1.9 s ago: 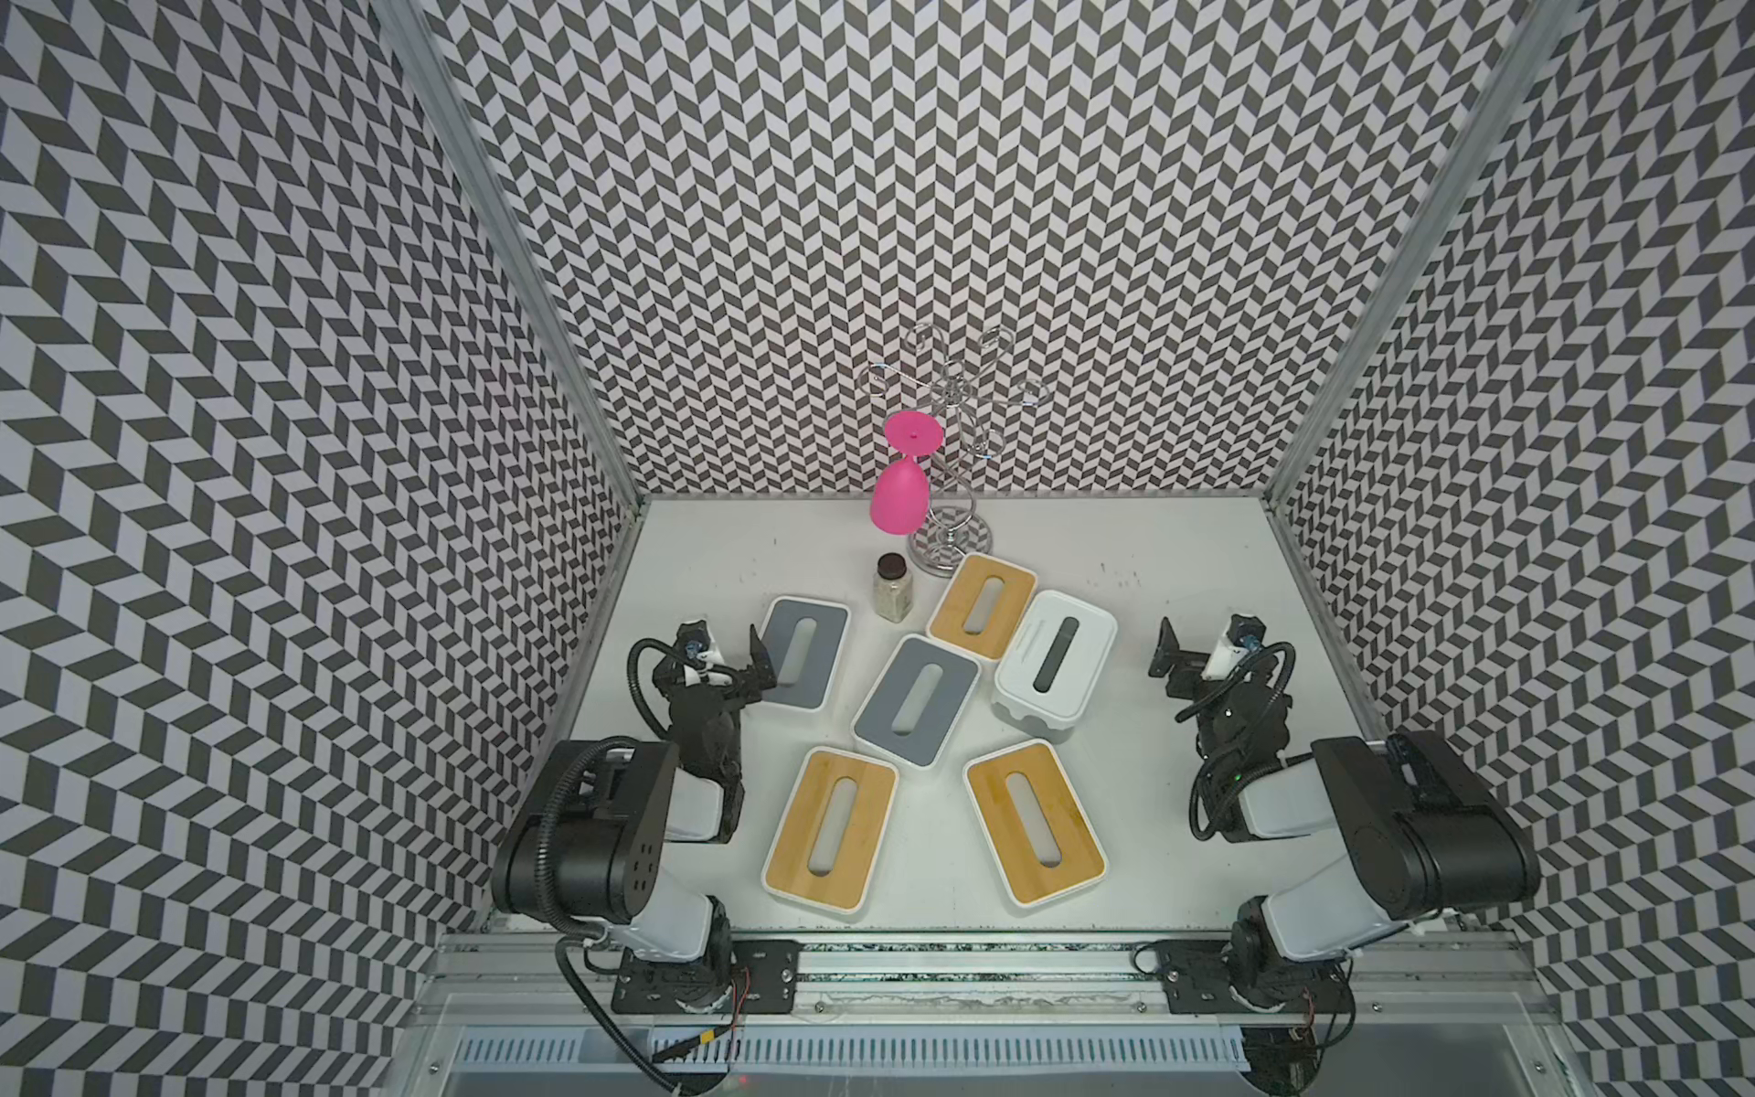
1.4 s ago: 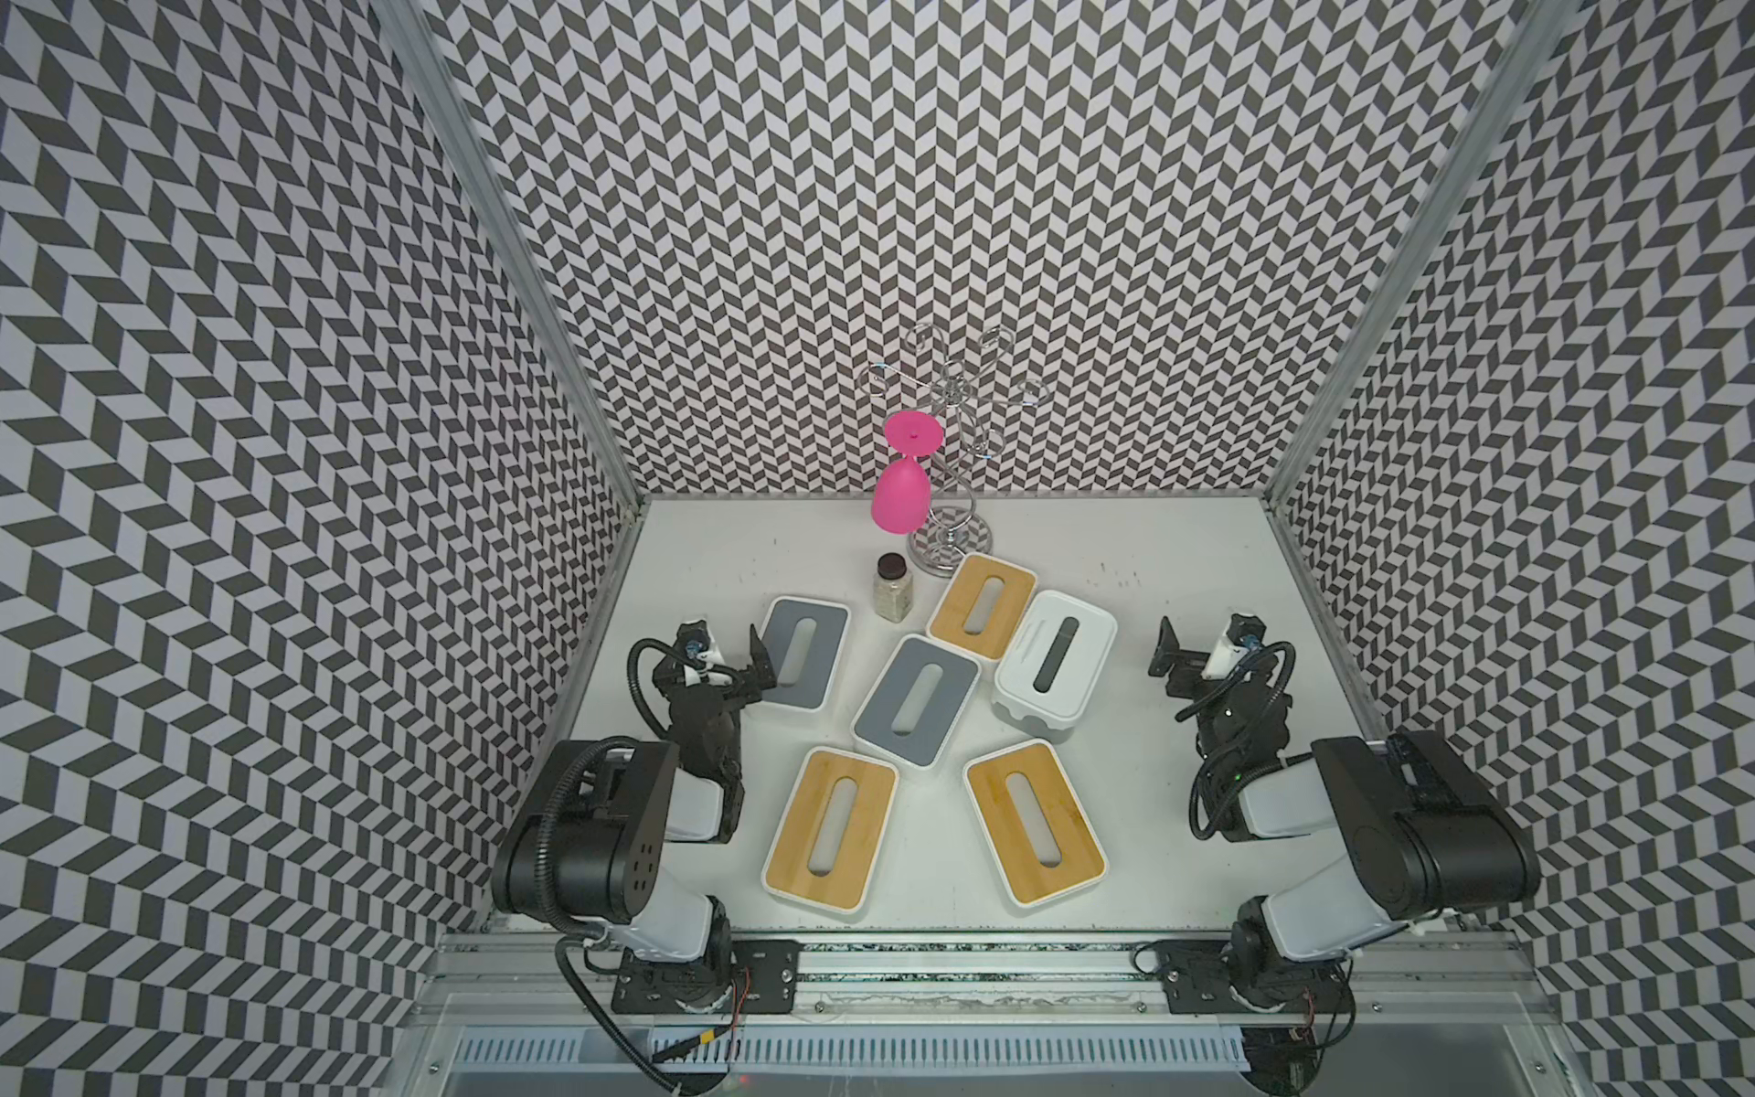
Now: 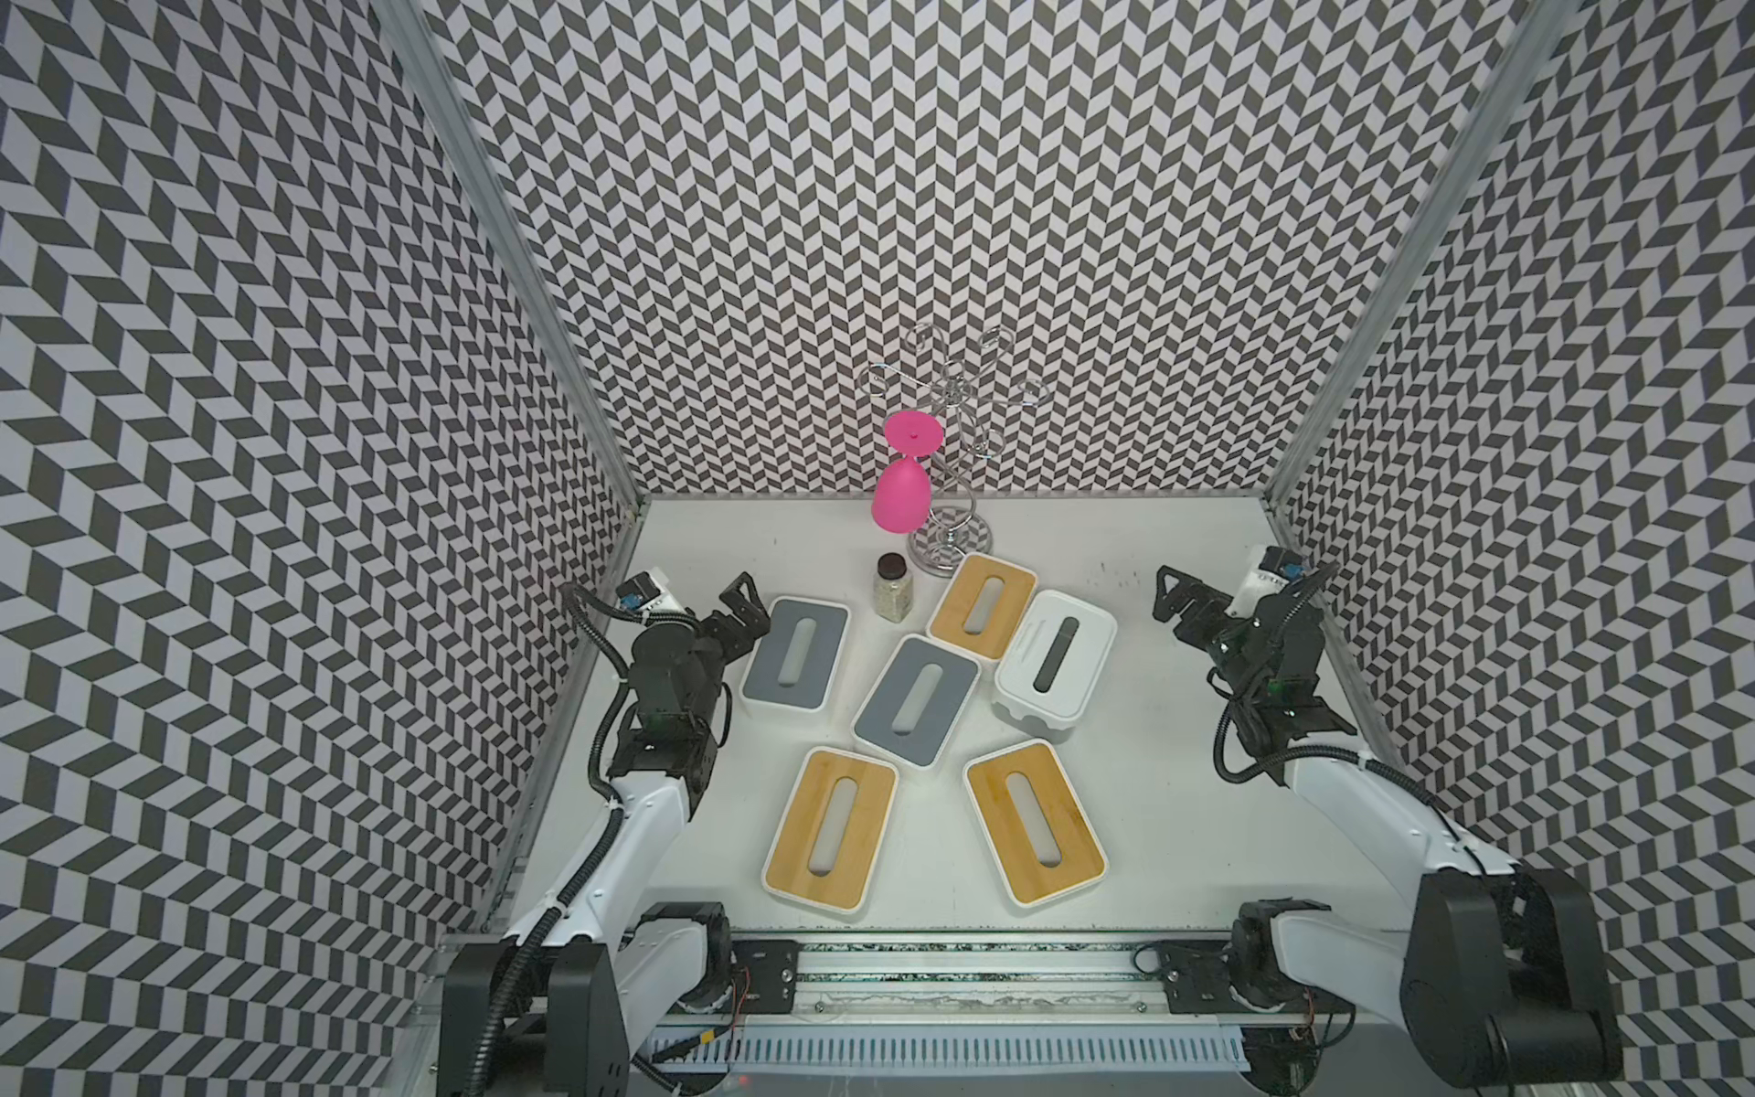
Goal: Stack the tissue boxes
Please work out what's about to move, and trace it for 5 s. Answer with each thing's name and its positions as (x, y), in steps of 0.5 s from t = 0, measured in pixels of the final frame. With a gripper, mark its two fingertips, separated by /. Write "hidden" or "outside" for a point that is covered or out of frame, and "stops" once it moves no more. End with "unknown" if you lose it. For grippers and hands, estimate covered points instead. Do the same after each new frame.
white tissue box: (1053, 666) (1053, 666) (1053, 666) (1056, 665) (1058, 665) (1057, 669) (1056, 672) (1057, 671) (1060, 665) (1041, 668) (1018, 676)
robot's left gripper: (694, 610)/(749, 577) (852, 632)/(903, 615) (963, 695)/(1016, 681) (998, 695)/(1051, 676) (999, 690)/(1052, 671) (985, 652)/(1036, 632) (968, 664)/(1017, 640) (983, 709)/(1030, 680) (1003, 692)/(1050, 663) (976, 646)/(1023, 616) (949, 632)/(998, 607)
robot's right gripper: (1162, 569)/(1216, 596) (1101, 595)/(1147, 618) (1073, 563)/(1118, 585) (1059, 569)/(1104, 590) (1058, 576)/(1103, 596) (1065, 606)/(1111, 626) (1076, 586)/(1123, 607) (1063, 589)/(1108, 610) (1065, 594)/(1111, 614) (1061, 634)/(1106, 654) (1038, 654)/(1081, 672)

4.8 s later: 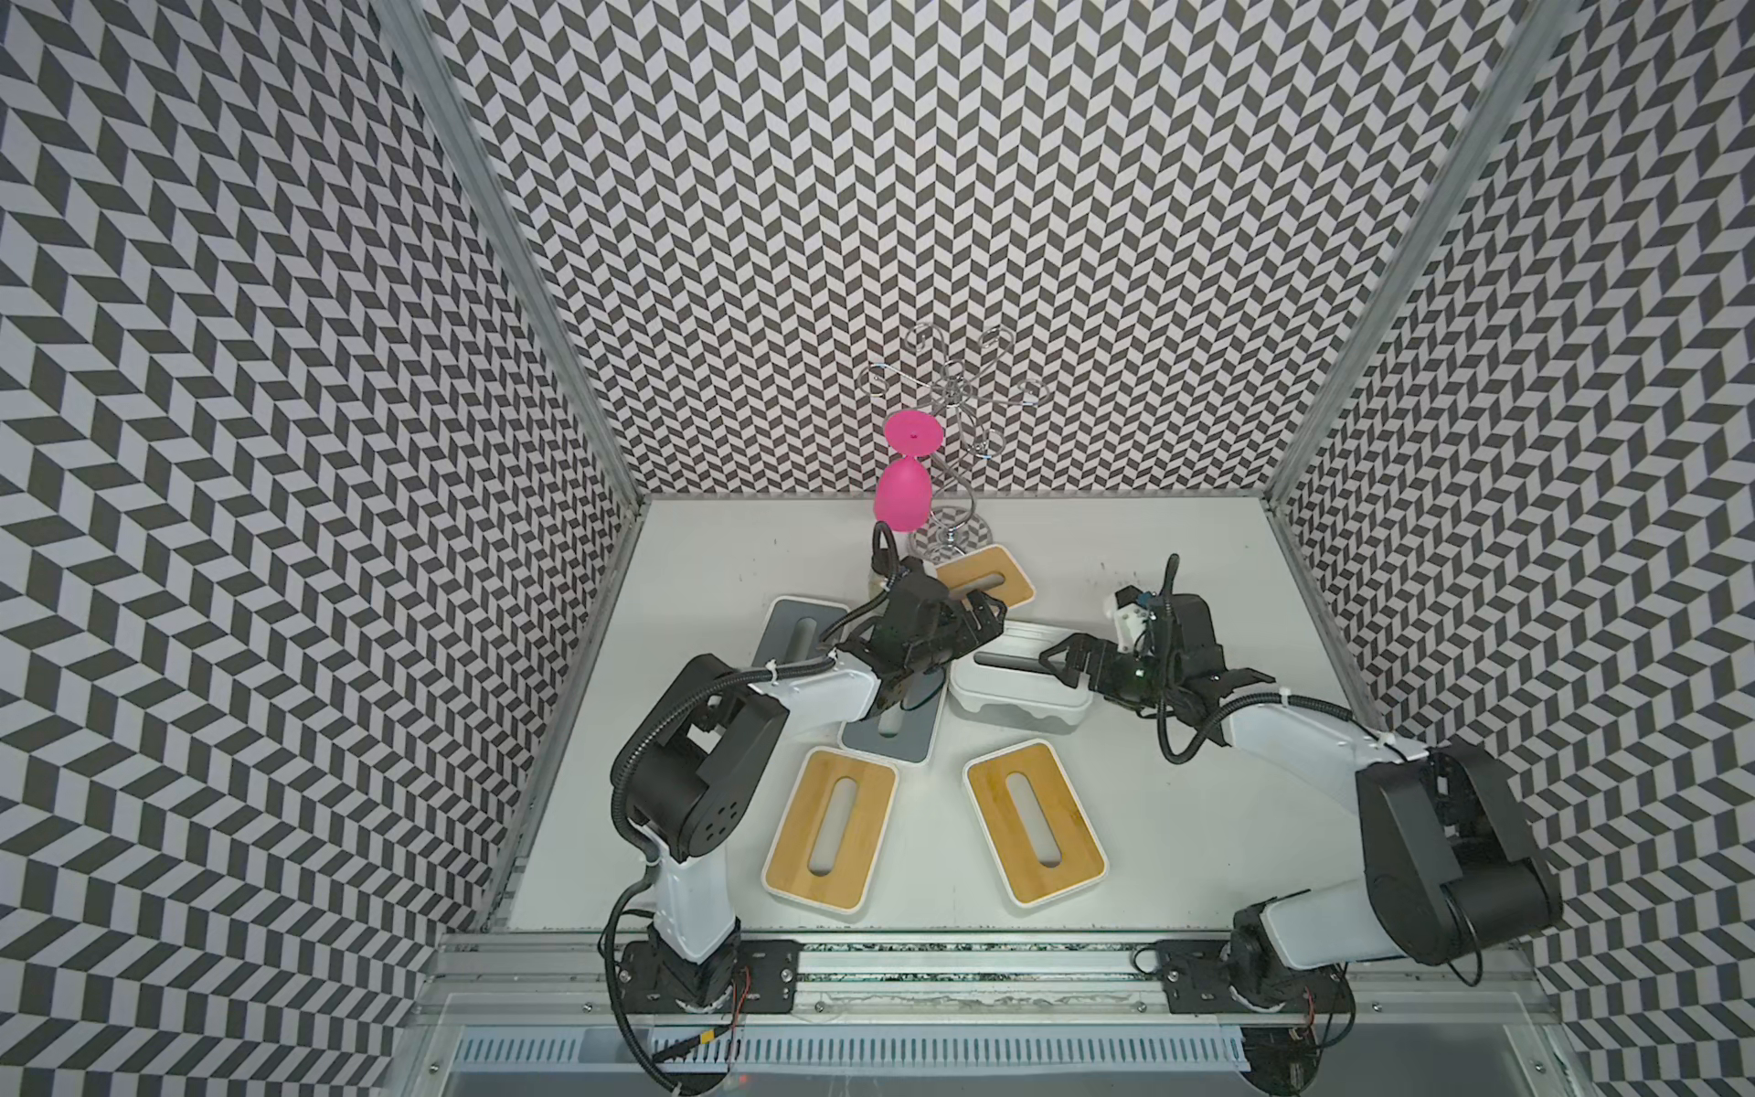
robot's left gripper: (959, 636)/(1007, 609) (945, 634)/(996, 612) (949, 658)/(999, 645) (936, 673)/(984, 661) (907, 670)/(955, 656) (896, 669)/(946, 655) (881, 669)/(934, 656) (871, 666)/(930, 656) (875, 706)/(933, 703) (864, 730)/(920, 726) (863, 738)/(920, 732)
robot's right gripper: (1039, 657)/(1084, 676) (1047, 641)/(1089, 663) (1053, 629)/(1087, 649) (1044, 634)/(1073, 653) (1020, 626)/(1051, 644) (1026, 636)/(1057, 654) (1030, 646)/(1063, 663) (1034, 640)/(1076, 651) (990, 747)/(1041, 734) (970, 832)/(1022, 809) (976, 834)/(1017, 816)

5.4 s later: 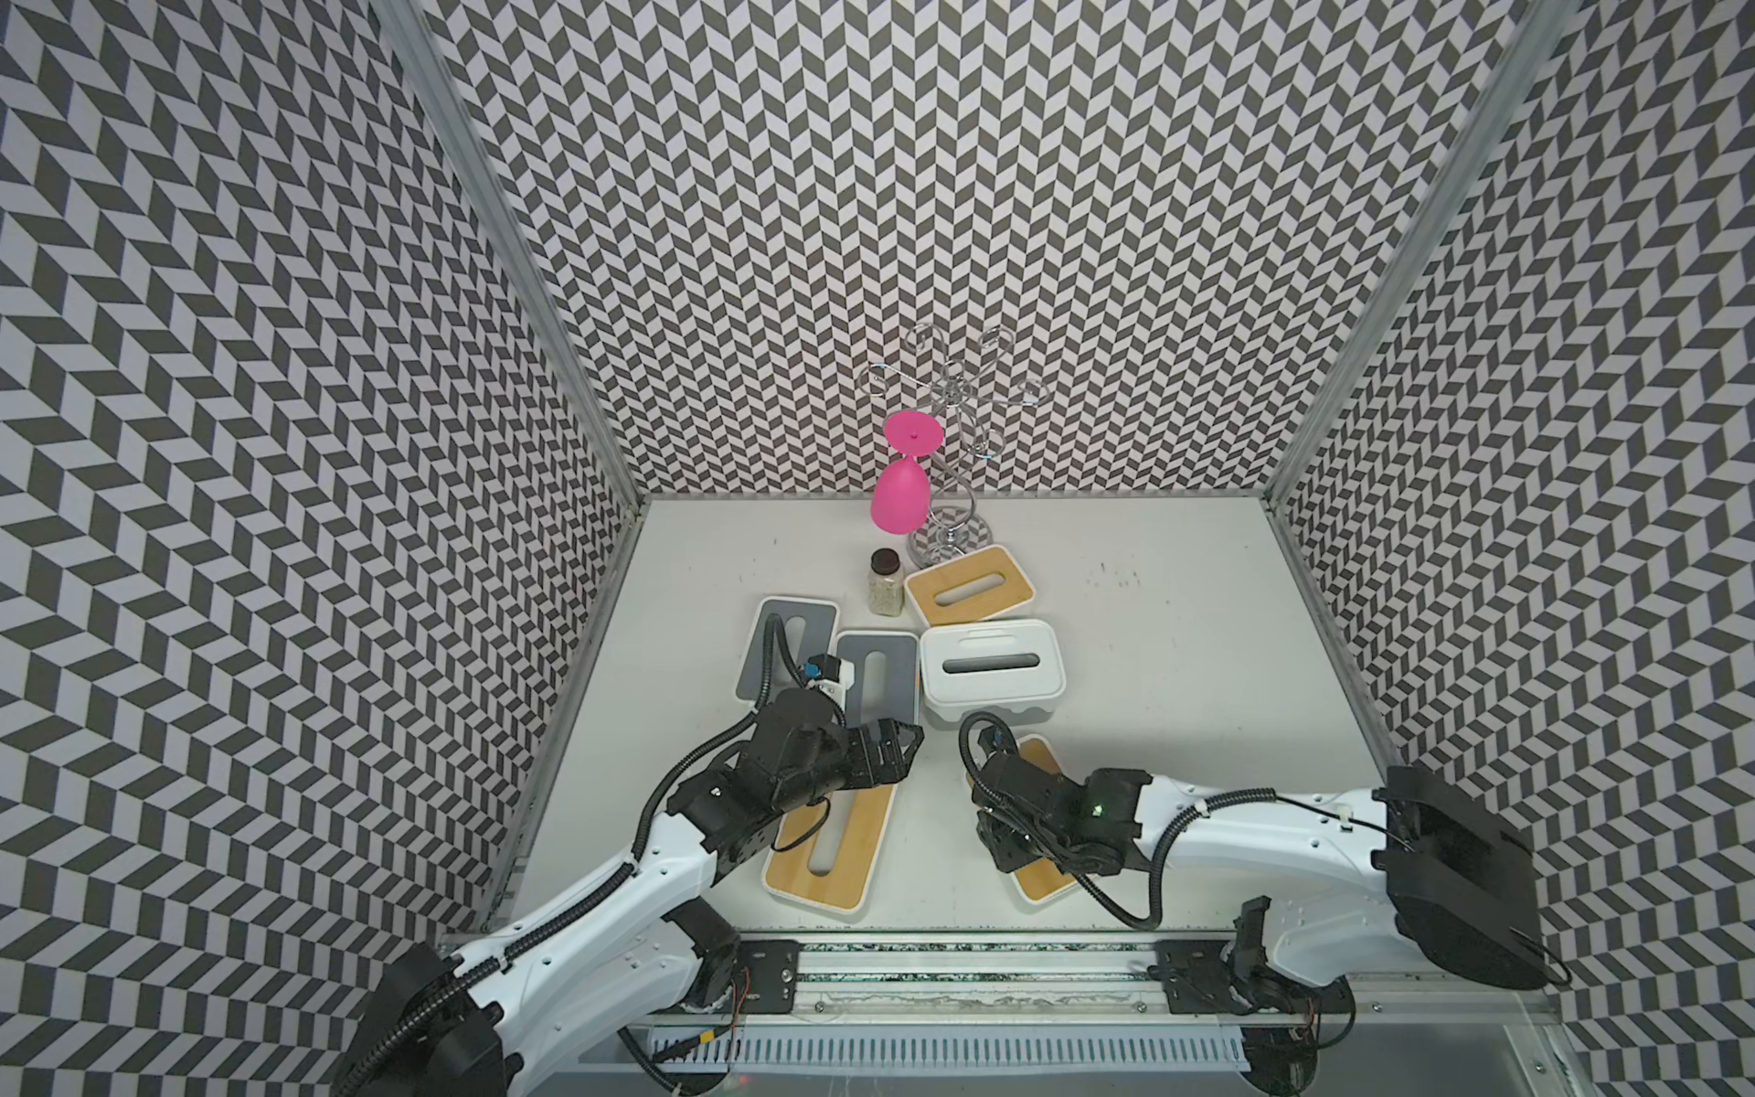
wooden-lid tissue box: (1034, 820) (1058, 804) (1068, 779) (1066, 768) (1047, 738) (1012, 675) (995, 636) stops
robot's left gripper: (865, 740)/(922, 734) (900, 722)/(952, 720) (961, 728)/(1006, 733) (993, 730)/(1029, 735) (994, 719)/(1019, 720) (945, 659)/(967, 651) (931, 638)/(949, 620) (935, 645)/(952, 623) (942, 656)/(959, 632) (938, 666)/(965, 630) (937, 687)/(974, 643)
robot's right gripper: (982, 830)/(1014, 816) (1006, 813)/(1039, 799) (1009, 788)/(1041, 771) (1004, 777)/(1035, 758) (996, 773)/(1040, 745) (1002, 702)/(1065, 675) (1043, 625)/(1100, 632) (1047, 621)/(1099, 636) (1046, 624)/(1097, 640) (1041, 628)/(1090, 644) (1034, 632)/(1083, 647)

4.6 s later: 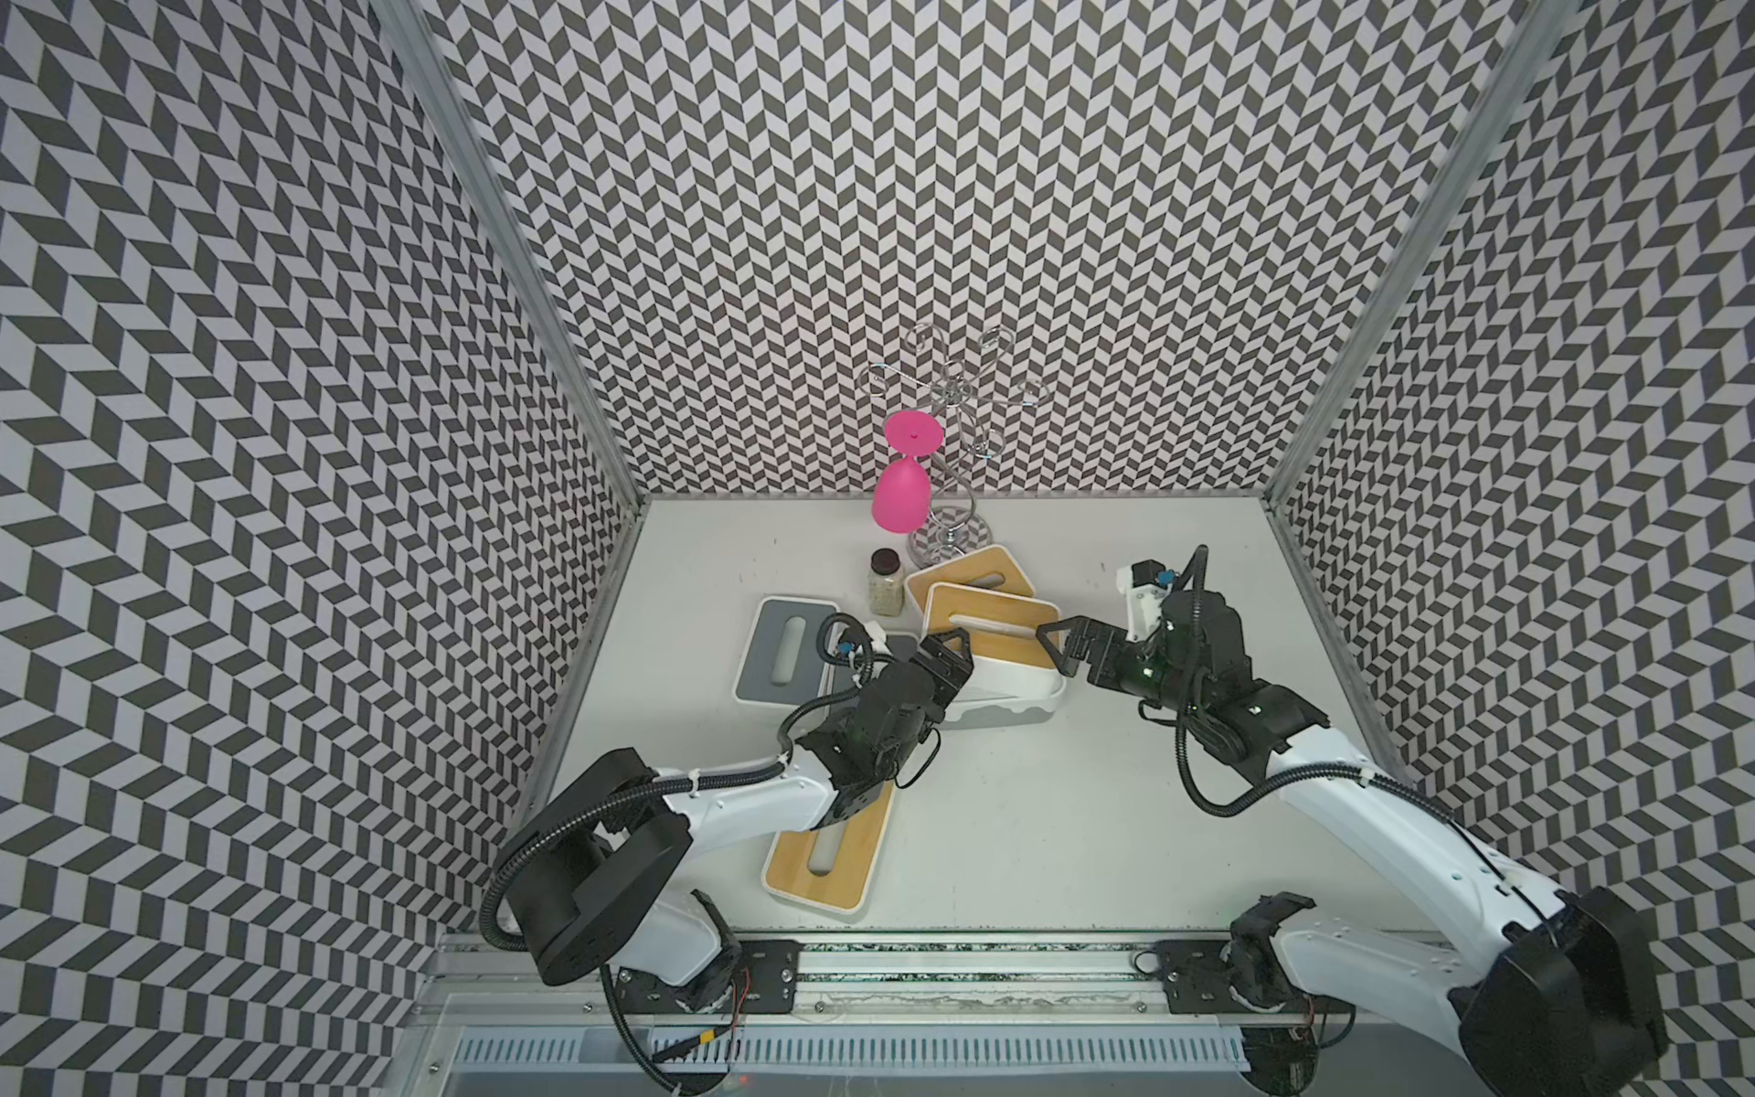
robot's left gripper: (938, 670)/(965, 633) (937, 689)/(975, 644) (912, 692)/(955, 647) (905, 639)/(956, 612) (931, 641)/(987, 626) (929, 645)/(986, 629) (928, 643)/(985, 627) (900, 645)/(950, 626) (912, 664)/(961, 646) (938, 656)/(986, 641) (951, 641)/(999, 630)

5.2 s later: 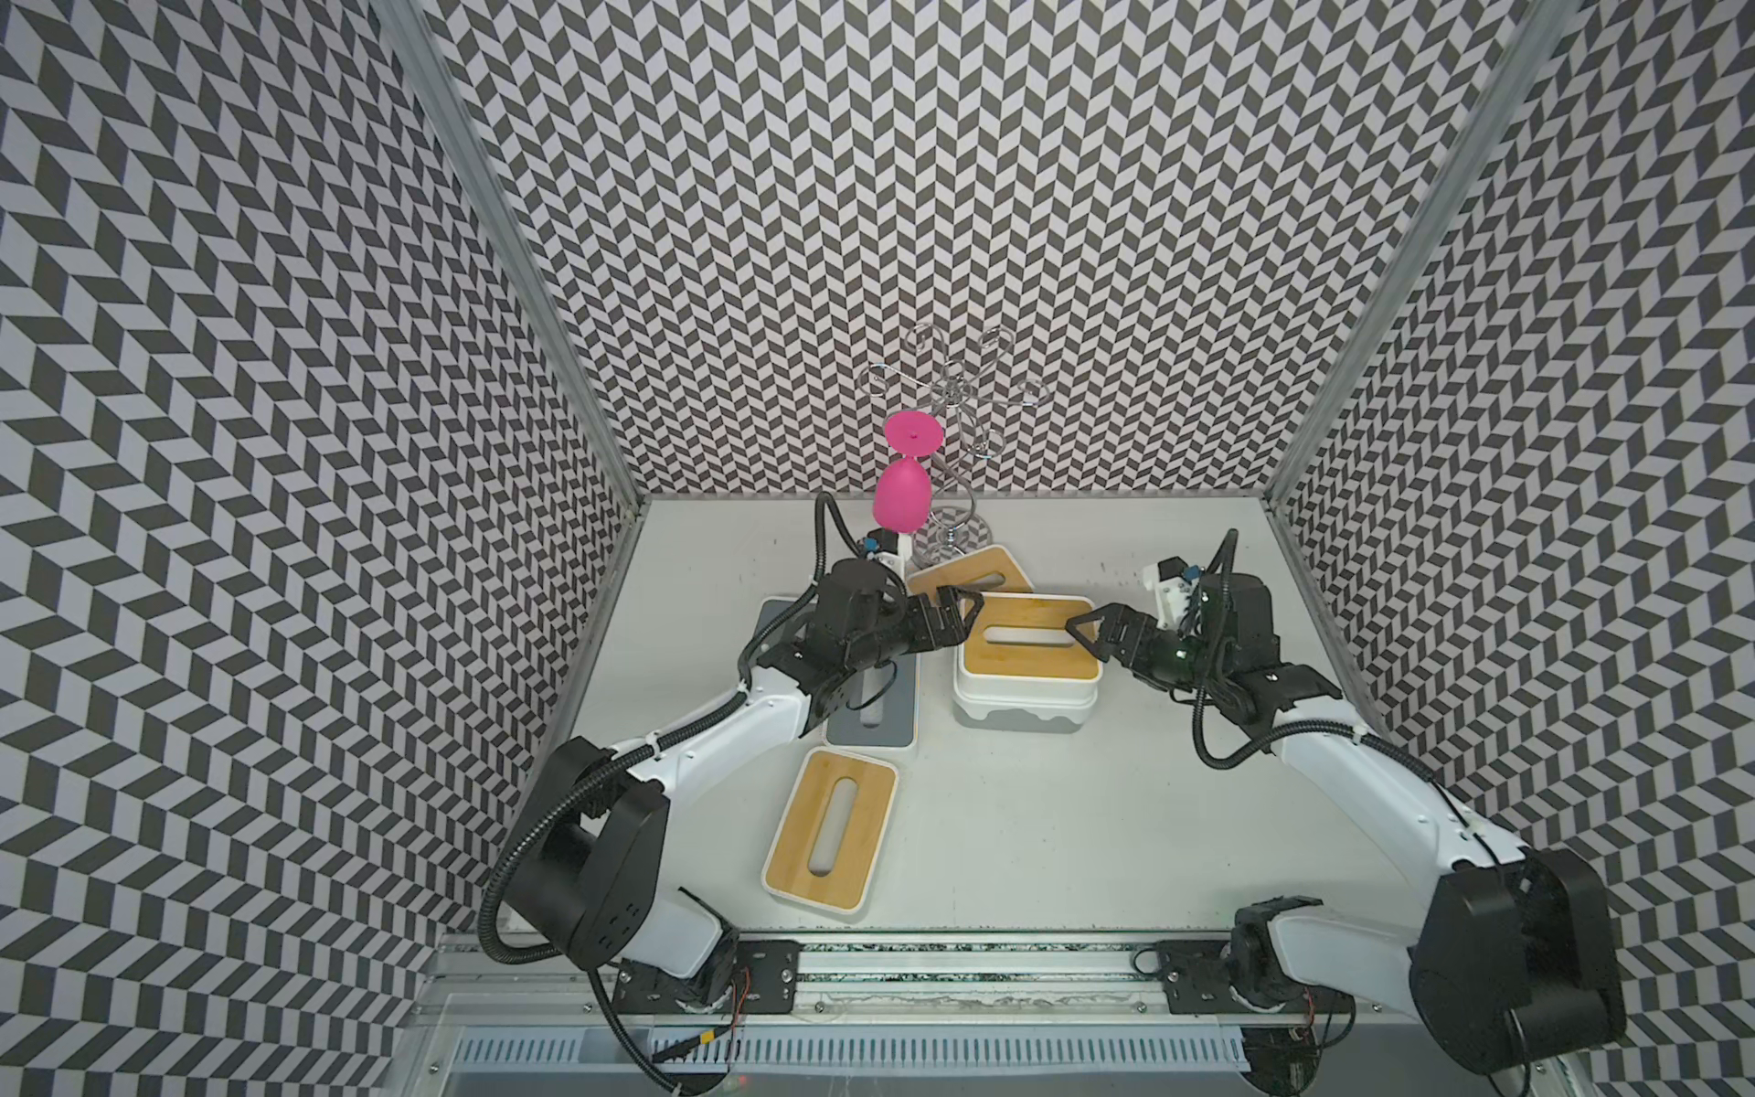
wooden-lid tissue box: (1028, 644) (1028, 644) (1028, 644) (1029, 646) (1037, 661) (1039, 664) (1048, 666) stops
robot's left gripper: (927, 608)/(980, 599) (906, 576)/(965, 573) (926, 583)/(980, 581) (970, 598)/(1018, 600) (977, 622)/(1027, 621) (975, 629)/(1032, 626) (983, 657)/(1043, 658) (988, 669)/(1050, 672) (934, 556)/(998, 566) (963, 569)/(1012, 594) (971, 561)/(1016, 589)

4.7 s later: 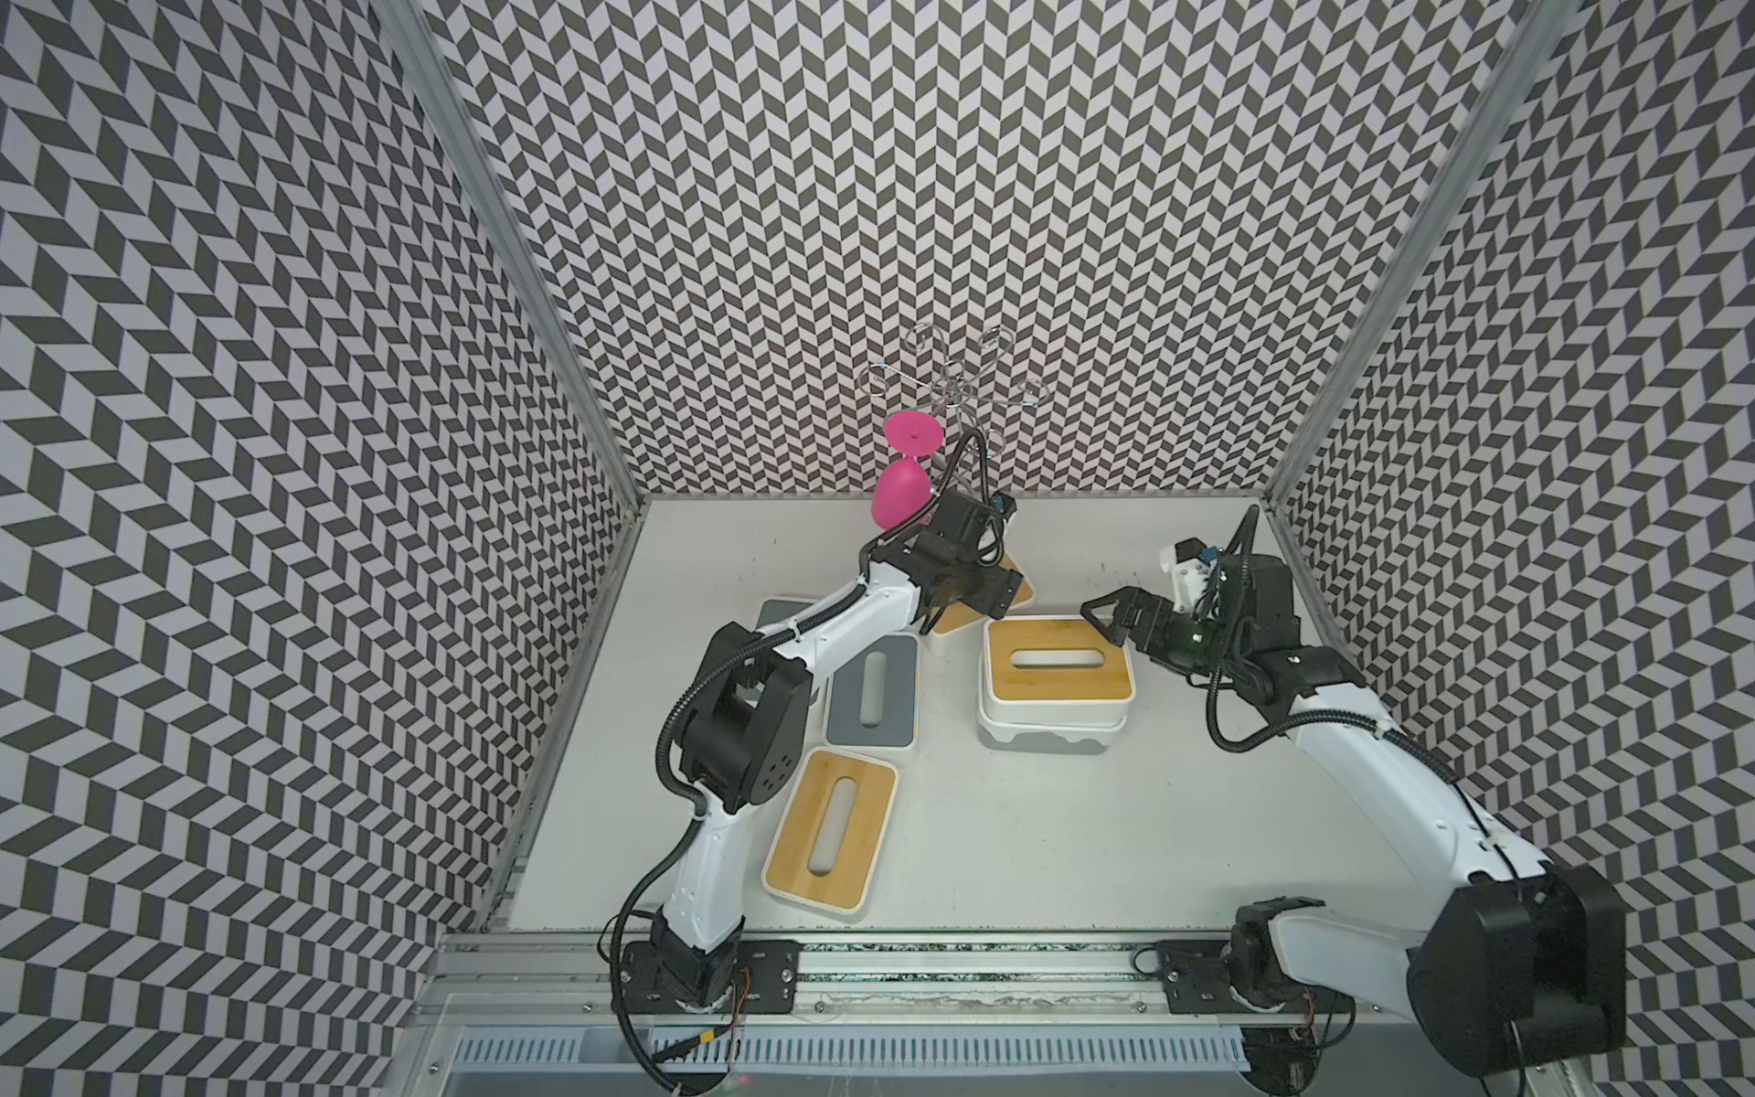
wooden-lid tissue box: (971, 592) (971, 592) (971, 592) (972, 598) (976, 602) (979, 601) (977, 585) (989, 555) (1015, 554) (1044, 560) (1067, 565)
robot's left gripper: (971, 564)/(1018, 591) (969, 558)/(1012, 587) (972, 572)/(1008, 601) (963, 597)/(996, 623) (972, 598)/(998, 620) (984, 595)/(1004, 612) (983, 584)/(1005, 599) (989, 540)/(1013, 554) (1028, 533)/(1052, 552) (1060, 531)/(1085, 558) (1057, 590)/(1079, 623)
robot's right gripper: (1082, 608)/(1127, 631) (1080, 612)/(1124, 634) (1082, 630)/(1124, 653) (1082, 630)/(1124, 654) (1082, 630)/(1124, 654) (1082, 629)/(1124, 653) (1082, 628)/(1124, 652) (1082, 628)/(1124, 652) (1084, 626)/(1125, 649) (1099, 598)/(1133, 618) (1110, 583)/(1130, 603)

